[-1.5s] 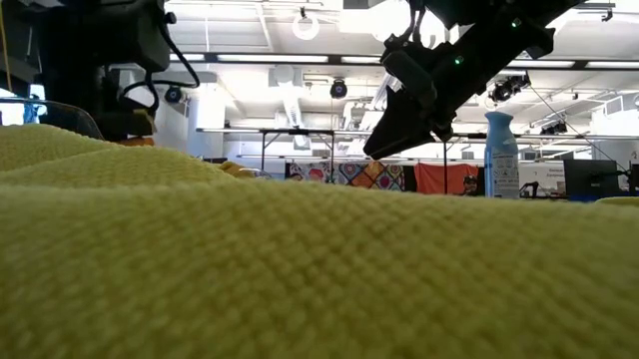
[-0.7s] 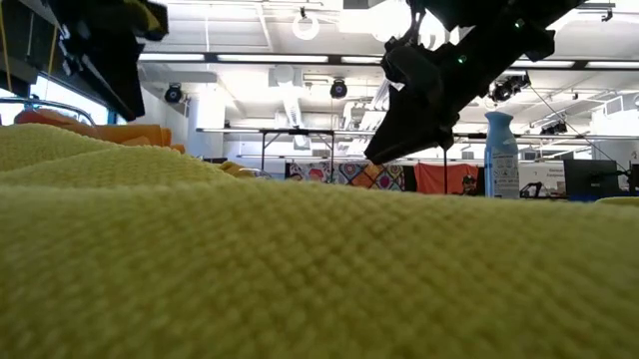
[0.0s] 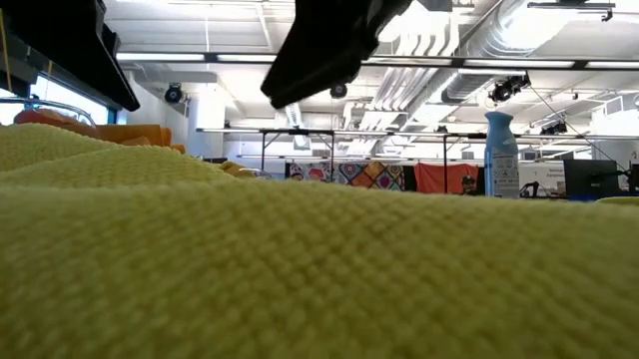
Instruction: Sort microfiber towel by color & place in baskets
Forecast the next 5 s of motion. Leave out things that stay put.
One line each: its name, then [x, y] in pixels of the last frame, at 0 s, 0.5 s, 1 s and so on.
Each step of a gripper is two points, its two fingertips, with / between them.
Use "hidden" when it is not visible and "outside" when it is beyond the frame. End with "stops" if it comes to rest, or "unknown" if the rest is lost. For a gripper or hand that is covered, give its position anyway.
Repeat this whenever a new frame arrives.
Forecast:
yellow microfiber towel: [290, 244] [290, 243] [290, 242] [286, 219] [297, 197] [321, 168] [327, 178] [334, 179] [334, 177] [309, 164] [285, 130]
robot's left gripper: [138, 101]/[134, 96] [139, 93]/[127, 83] [109, 85]/[90, 66] [125, 80]/[108, 64] [174, 74]/[170, 62] [329, 49]/[339, 40] [369, 73]/[377, 65] [360, 56]/[367, 47] [362, 84]/[370, 78] [357, 94]/[365, 89] [329, 108]/[329, 108]
robot's right gripper: [273, 97]/[280, 107] [309, 204]/[304, 203] [302, 235]/[302, 234] [320, 148]/[320, 148] [354, 129]/[354, 129] [356, 77]/[356, 77] [361, 96]/[361, 96] [368, 105]/[368, 105] [358, 93]/[358, 93] [345, 66]/[345, 66] [361, 91]/[362, 94]

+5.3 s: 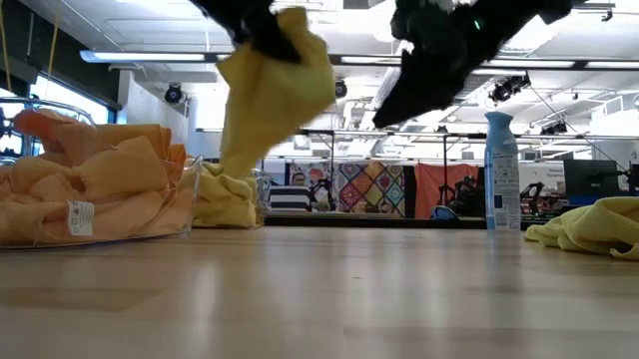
yellow microfiber towel: [272, 92] [254, 96] [228, 156] [222, 183] [221, 172] [221, 170] [221, 169] [221, 169] [221, 169] [220, 175] [220, 181]
robot's left gripper: [297, 54]/[297, 54] [271, 60]/[271, 60] [239, 147]/[239, 147] [220, 191]/[220, 192] [218, 162]/[222, 165] [208, 146]/[215, 147] [210, 193]/[211, 194] [209, 168]/[211, 168] [204, 124]/[212, 122] [214, 181]/[221, 181] [211, 159]/[218, 159]
robot's right gripper: [375, 123]/[379, 127] [381, 148]/[385, 153] [381, 149]/[385, 153] [385, 153]/[388, 156] stops

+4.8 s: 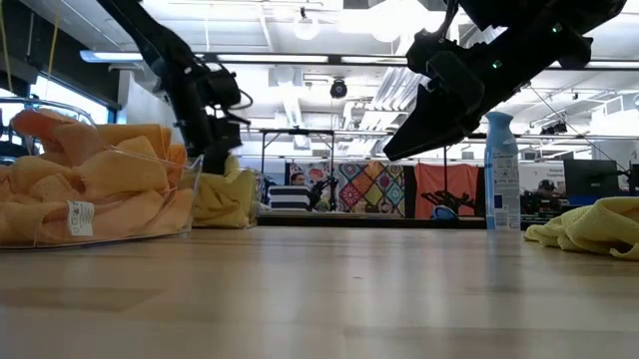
yellow microfiber towel: [604, 228] [604, 228] [604, 228] [604, 228] [604, 228] [599, 228] [545, 212] [379, 152] [349, 142] [340, 151] [298, 129]
robot's left gripper: [212, 185]/[220, 185] [198, 122]/[205, 120] [217, 83]/[217, 73] [228, 84]/[227, 76] [227, 82]/[224, 73] [227, 82]/[224, 73] [227, 81]/[225, 72] [246, 40]/[245, 28] [290, 11]/outside [355, 58]/[368, 42] [323, 58]/[324, 57]
robot's right gripper: [386, 155]/[389, 158] [386, 155]/[389, 158] [388, 157]/[391, 160] [448, 150]/[456, 152] [560, 177]/[572, 169] [519, 243]/[532, 240] [466, 188]/[466, 188] [379, 44]/[379, 44] [345, 27]/[345, 27] [326, 14]/[326, 14] [349, 41]/[351, 43]

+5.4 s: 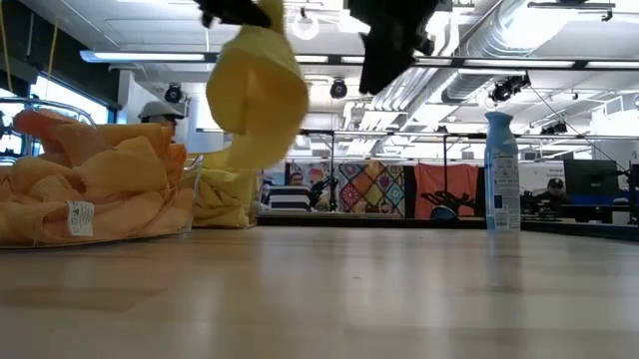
yellow microfiber towel: [257, 96] [209, 123] [204, 153] [210, 167] stops
robot's left gripper: [268, 16]/[268, 16] [208, 64]/[208, 64] [187, 137]/[187, 137] [189, 184]/[199, 184] [190, 161]/[204, 160] [172, 131]/[188, 127] [176, 183]/[194, 181] [175, 198]/[193, 196] [184, 145]/[202, 140] [192, 185]/[209, 182] [197, 180]/[213, 176]
robot's right gripper: [364, 91]/[373, 92] [386, 184]/[395, 184] [375, 181]/[384, 184] stops

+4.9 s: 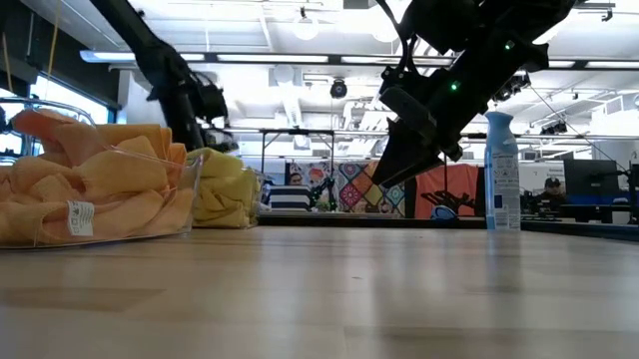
robot's left gripper: [195, 193]/[212, 190] [196, 128]/[210, 122] [236, 86]/[236, 85] [207, 78]/[207, 78] [176, 66]/[176, 66] [160, 56]/[160, 56] [147, 50]/[147, 50] [147, 70]/[147, 70] stops
robot's right gripper: [376, 183]/[385, 185] [376, 183]/[385, 185] [376, 183]/[385, 185] [378, 186]/[388, 189] [378, 186]/[388, 188] [378, 186]/[388, 188] [378, 186]/[388, 189] [378, 186]/[388, 188] [378, 186]/[387, 188] [382, 191]/[390, 192] [401, 215]/[401, 215]

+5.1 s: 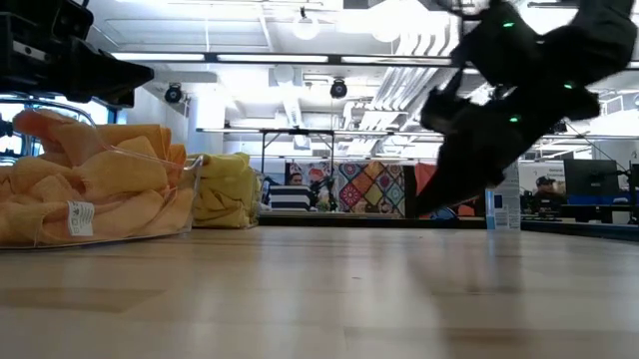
robot's right gripper: [410, 217]/[410, 217] [462, 166]/[462, 166] [492, 127]/[492, 127] [511, 104]/[511, 104] [506, 86]/[506, 86] stops

